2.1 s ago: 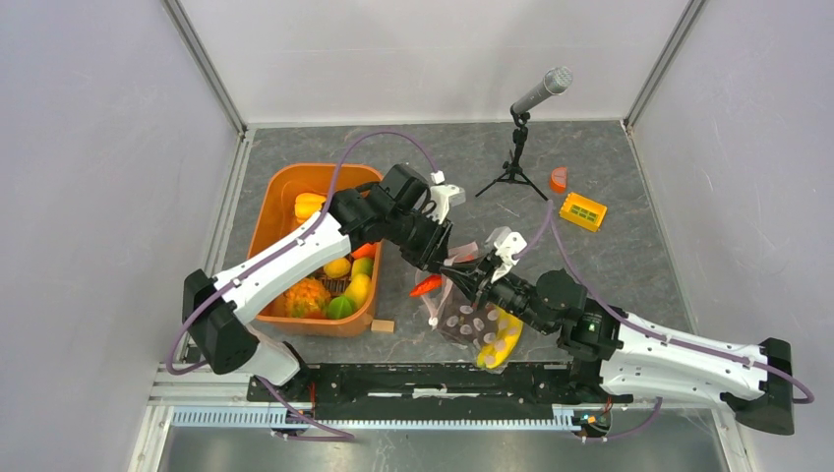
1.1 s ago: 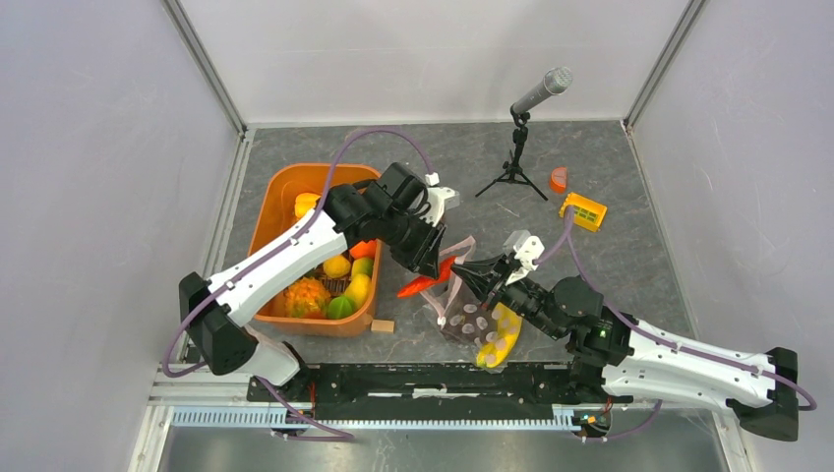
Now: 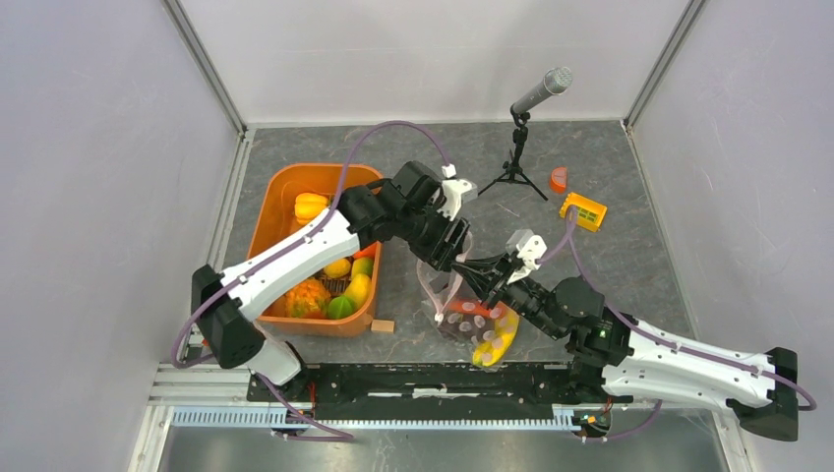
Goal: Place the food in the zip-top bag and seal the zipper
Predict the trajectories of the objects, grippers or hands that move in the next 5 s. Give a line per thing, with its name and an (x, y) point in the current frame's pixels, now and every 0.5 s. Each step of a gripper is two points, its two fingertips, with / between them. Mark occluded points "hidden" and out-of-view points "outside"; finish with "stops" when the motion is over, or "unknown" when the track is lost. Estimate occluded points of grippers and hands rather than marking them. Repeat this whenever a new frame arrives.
clear zip-top bag: (469, 299) (479, 291) (487, 277) (478, 287) stops
red-orange toy carrot: (477, 309) (490, 303) (497, 289) (491, 296) stops
yellow toy banana: (498, 336) (498, 334) (511, 320) (511, 327) stops
purple toy grapes: (464, 323) (474, 314) (485, 303) (480, 313) stops
yellow bell pepper: hidden hidden (332, 240) (332, 240) (332, 240) (336, 226) (364, 212) (412, 222) (446, 249) (453, 259) (459, 262)
robot's left gripper: (445, 257)/(462, 270) (392, 214)/(426, 231) (313, 223)/(349, 216) (312, 225)/(347, 217) (318, 236)/(345, 231) (317, 234)/(343, 228) (353, 212)/(375, 211) (409, 221)/(422, 226) (437, 242)/(448, 247) (445, 257)/(461, 263) (454, 255)/(470, 265)
robot's right gripper: (453, 261)/(453, 261) (482, 245)/(482, 245) (478, 242)/(478, 242) (465, 250)/(465, 250) stops

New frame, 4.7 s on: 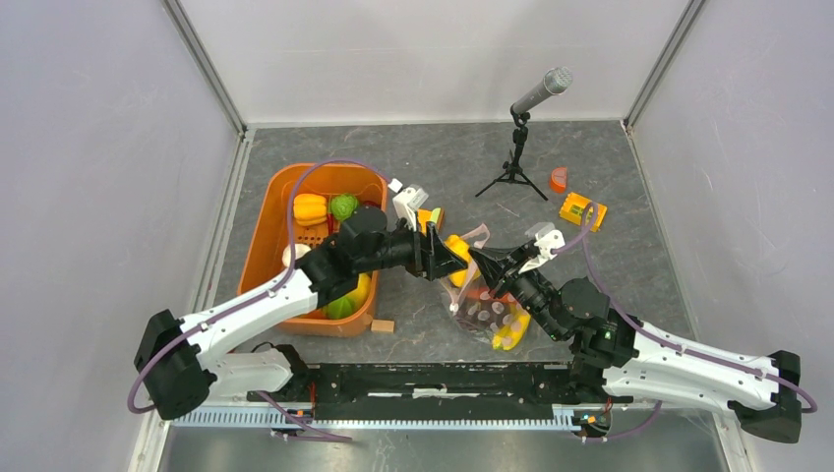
clear zip-top bag: (483, 288) (484, 289) (484, 289) (483, 289) (481, 287) (473, 275) (480, 265) (490, 268) (475, 272) stops
yellow toy banana: (512, 327) (514, 327) (516, 327) (516, 327) (515, 327) (490, 318) (493, 312) (515, 316) stops
purple toy grapes: (485, 313) (486, 313) (486, 314) (486, 314) (485, 314) (469, 280) (476, 274) (495, 302) stops
yellow bell pepper: (455, 259) (462, 264) (462, 270) (459, 272) (459, 271) (472, 265) (497, 263) (507, 267) (494, 272) stops
robot's left gripper: (450, 256)/(466, 264) (454, 259)/(470, 271) (448, 259)/(468, 275) (424, 251)/(448, 265) (434, 263)/(438, 266) (442, 243)/(442, 243) (442, 232)/(442, 232) (418, 224)/(446, 234) (381, 213)/(416, 220) (329, 212)/(366, 208) (331, 251)/(365, 243)
robot's right gripper: (470, 247)/(470, 247) (471, 247)/(471, 247) (473, 246)/(473, 246) (477, 246)/(477, 246) (475, 246)/(475, 246) (495, 241)/(495, 241) (495, 229)/(495, 229) (492, 226)/(492, 226) (467, 238)/(467, 238) stops

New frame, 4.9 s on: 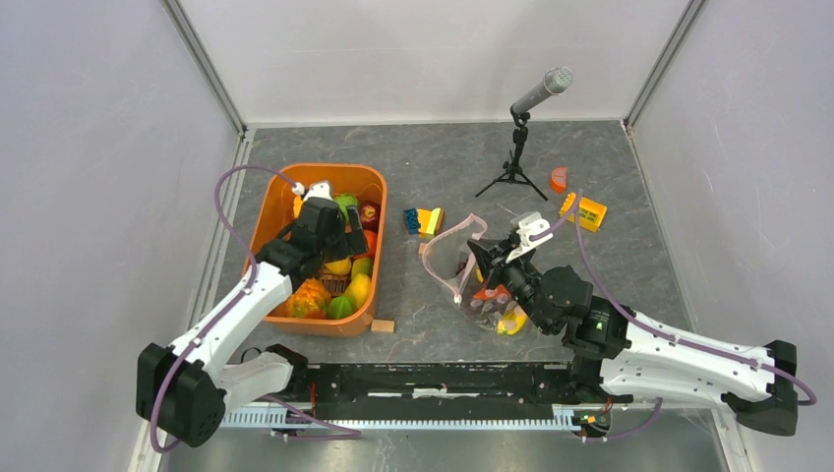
round toy orange: (364, 244) (368, 242) (361, 234) (352, 226) (368, 226) (391, 233) (418, 243) (444, 253) (455, 267) (458, 275) (459, 275)
small yellow-green fruit: (362, 267) (368, 264) (369, 253) (370, 240) (369, 244) hidden hidden hidden hidden hidden hidden
robot's left gripper: (329, 248)/(364, 240) (346, 243)/(377, 235) (348, 244)/(372, 238) (334, 230)/(358, 223) (348, 226)/(371, 223) (389, 226)/(406, 233) (428, 241)/(442, 252) (437, 247)/(454, 259) (434, 245)/(458, 262) (410, 242)/(439, 255) (429, 257)/(442, 264)

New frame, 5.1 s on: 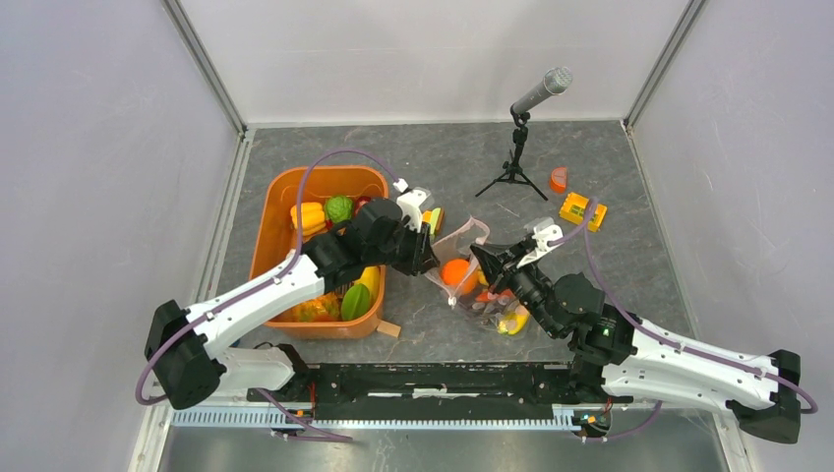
clear zip-top bag: (477, 275) (460, 272) (453, 258) (475, 253) (460, 271) (469, 275) (477, 275) (474, 275) stops
red-orange toy carrot: (496, 295) (478, 295) (456, 280) hidden hidden (490, 289) stops
yellow toy banana: (515, 318) (495, 316) (454, 312) hidden (496, 303) (500, 303) (514, 310) stops
purple toy grapes: (490, 305) (473, 305) (453, 276) hidden (439, 274) (454, 277) (465, 267) (462, 265) stops
yellow bell pepper: (494, 275) (479, 276) (472, 268) (508, 245) (474, 262) (471, 265) (486, 275) (482, 275) stops
round toy orange: (459, 275) (445, 275) (436, 258) (468, 266) (458, 290) (464, 298) (470, 294) (467, 292) stops
toy pineapple: (313, 303) (313, 303) (313, 303) (313, 303) (313, 303) (313, 303) (313, 303) (316, 305) (330, 274) (322, 256) (317, 247)
orange plastic basket: (321, 252) (321, 252) (321, 252) (321, 252) (321, 252) (321, 252) (321, 252) (324, 254) (343, 230) (339, 217) (336, 211)
yellow-orange bell pepper: (308, 218) (308, 218) (308, 218) (308, 218) (308, 218) (308, 218) (308, 218) (309, 220) (335, 198) (337, 185) (336, 180)
bumpy round green fruit: (339, 209) (339, 209) hidden (339, 209) (339, 209) hidden (339, 209) (341, 210) (367, 192) (367, 181) (366, 176)
dark red apple: (367, 209) hidden hidden (367, 209) hidden (367, 209) (367, 209) (370, 212) (392, 197) (391, 185) (390, 180)
yellow lemon: hidden hidden (344, 257) hidden hidden hidden (344, 257) hidden (366, 233) (360, 224) (357, 219)
yellow mango: (366, 279) (366, 279) (366, 279) (366, 279) (366, 279) (366, 279) (366, 279) (367, 280) (384, 255) (376, 242) (371, 236)
green starfruit: (356, 303) (356, 303) (356, 303) (356, 303) (356, 303) (356, 303) (356, 303) (358, 306) (370, 281) (359, 268) (353, 262)
small yellow-green fruit: hidden hidden (367, 245) hidden hidden (367, 245) (367, 245) (371, 245) (391, 223) (388, 212) (386, 207)
robot's left gripper: (434, 260)/(439, 263) (423, 247)/(423, 247) (435, 207)/(435, 207) (452, 233)/(452, 233) (397, 244)/(424, 250) (362, 244)/(397, 250) (341, 268)/(376, 269) (331, 306)/(370, 305) (358, 273)/(392, 264) (337, 243)/(369, 231) (317, 250)/(351, 236)
robot's right gripper: (473, 243)/(473, 243) (449, 250)/(449, 250) (470, 223)/(470, 223) (488, 213)/(488, 213) (435, 245)/(435, 245) (477, 241)/(477, 241) (479, 239)/(479, 239) (473, 237)/(473, 237) (472, 236)/(472, 236) (474, 236)/(474, 236) (464, 238)/(464, 238)

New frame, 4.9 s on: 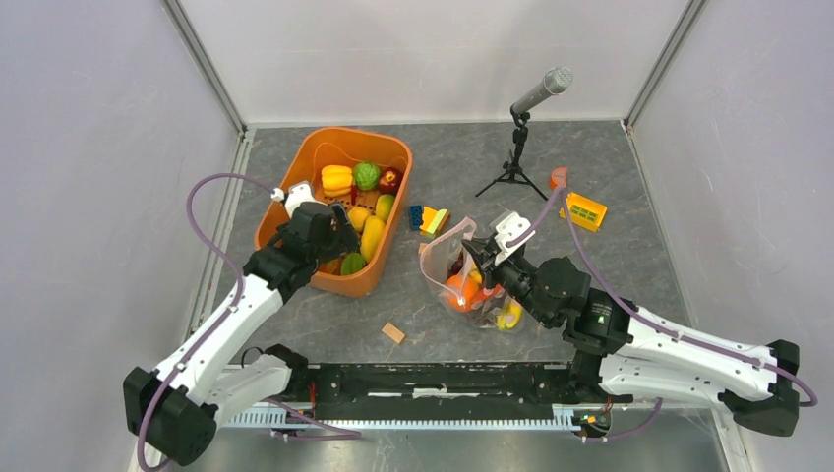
toy pineapple: (317, 248) (318, 245) (319, 243) (316, 245) (313, 246) (313, 245) (313, 244) (313, 241) (312, 241) (321, 229) (332, 221)
robot's left gripper: (318, 248)/(352, 234) (332, 233)/(366, 223) (348, 227)/(380, 218) (310, 236)/(346, 225) (296, 251)/(333, 244) (297, 253)/(318, 250) (319, 241)/(319, 241) (299, 223)/(336, 220) (301, 237)/(334, 240) (302, 234)/(325, 234) (323, 216)/(345, 215)

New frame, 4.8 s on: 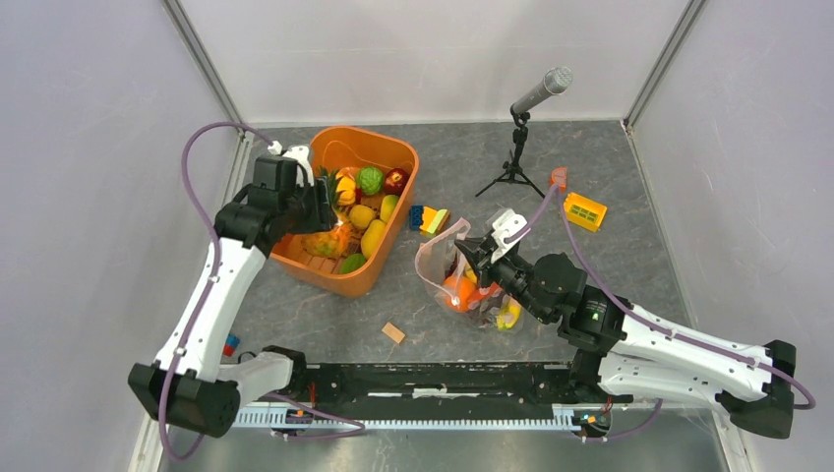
purple toy grapes: (453, 267) (451, 270) (450, 271) (450, 271) (450, 271) (450, 271) (450, 271) (448, 271) (439, 272) (453, 268) (470, 286)
toy pineapple: (328, 220) (340, 222) (345, 225) (344, 226) (342, 226) (337, 218) (334, 206) (361, 206) (419, 202) (441, 206) (446, 215)
robot's left gripper: (312, 221)/(335, 219) (330, 221)/(351, 219) (328, 227)/(361, 219) (325, 240)/(358, 233) (325, 247)/(357, 239) (325, 240)/(351, 231) (315, 222)/(340, 214) (334, 224)/(355, 230) (402, 221)/(417, 229) (424, 231)/(441, 240) (438, 251)/(456, 263)
robot's right gripper: (457, 238)/(457, 238) (454, 238)/(454, 238) (449, 239)/(449, 239) (449, 239)/(449, 239) (449, 239)/(449, 239) (449, 239)/(449, 239) (449, 240)/(449, 240) (448, 241)/(448, 241) (444, 241)/(444, 241) (470, 233)/(470, 233) (485, 228)/(485, 228)

